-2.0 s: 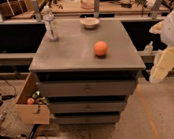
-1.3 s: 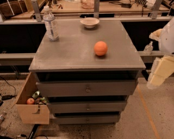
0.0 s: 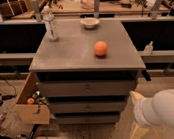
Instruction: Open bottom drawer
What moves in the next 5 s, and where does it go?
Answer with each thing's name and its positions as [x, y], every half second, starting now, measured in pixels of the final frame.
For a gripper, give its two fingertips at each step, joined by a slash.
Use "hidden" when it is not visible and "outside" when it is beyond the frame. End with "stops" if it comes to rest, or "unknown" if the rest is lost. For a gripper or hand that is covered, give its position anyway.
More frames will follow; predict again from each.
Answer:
white gripper with yellow fingers: [131, 92]/[132, 138] [133, 95]/[134, 138] [131, 98]/[131, 138] [126, 111]/[128, 138] [123, 114]/[126, 138] [122, 115]/[125, 138] [121, 114]/[123, 138] [116, 121]/[117, 138] [109, 127]/[110, 138] [107, 120]/[108, 138] [107, 118]/[108, 138]

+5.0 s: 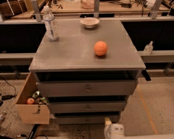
white gripper with yellow fingers: [107, 118]/[108, 138] [106, 117]/[107, 138] [106, 115]/[107, 138] [106, 114]/[107, 138] [106, 113]/[107, 135] [105, 113]/[106, 130] [105, 113]/[105, 124] stops

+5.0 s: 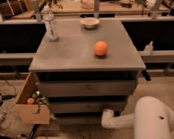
white gripper with yellow fingers: [105, 114]/[105, 123] [105, 114]/[105, 123] [105, 114]/[105, 123] [105, 114]/[105, 123] [105, 114]/[105, 123] [105, 114]/[106, 125] [105, 113]/[106, 130] [106, 111]/[107, 135] [105, 112]/[107, 134] [105, 112]/[106, 130] [105, 112]/[107, 133]

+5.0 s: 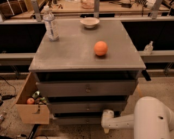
white gripper with yellow fingers: [105, 112]/[107, 133] [106, 111]/[107, 135] [106, 110]/[107, 136] [106, 113]/[107, 135] [106, 115]/[107, 132] [106, 116]/[106, 128] [105, 118]/[106, 125] [105, 118]/[106, 125] [105, 118]/[106, 126] [106, 116]/[106, 130] [106, 113]/[107, 138]

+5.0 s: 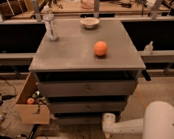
white gripper with yellow fingers: [106, 113]/[107, 138] [106, 112]/[108, 138] [107, 111]/[108, 137] [106, 112]/[107, 132] [106, 114]/[107, 128] [106, 115]/[107, 125] stops

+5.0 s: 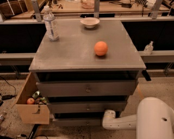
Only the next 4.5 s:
white gripper with yellow fingers: [106, 116]/[107, 124] [106, 115]/[107, 125] [106, 115]/[107, 126] [107, 113]/[107, 130] [107, 111]/[109, 138] [107, 112]/[109, 136] [106, 116]/[107, 130] [106, 122]/[107, 127] [105, 125]/[105, 127] [108, 125]/[108, 126]

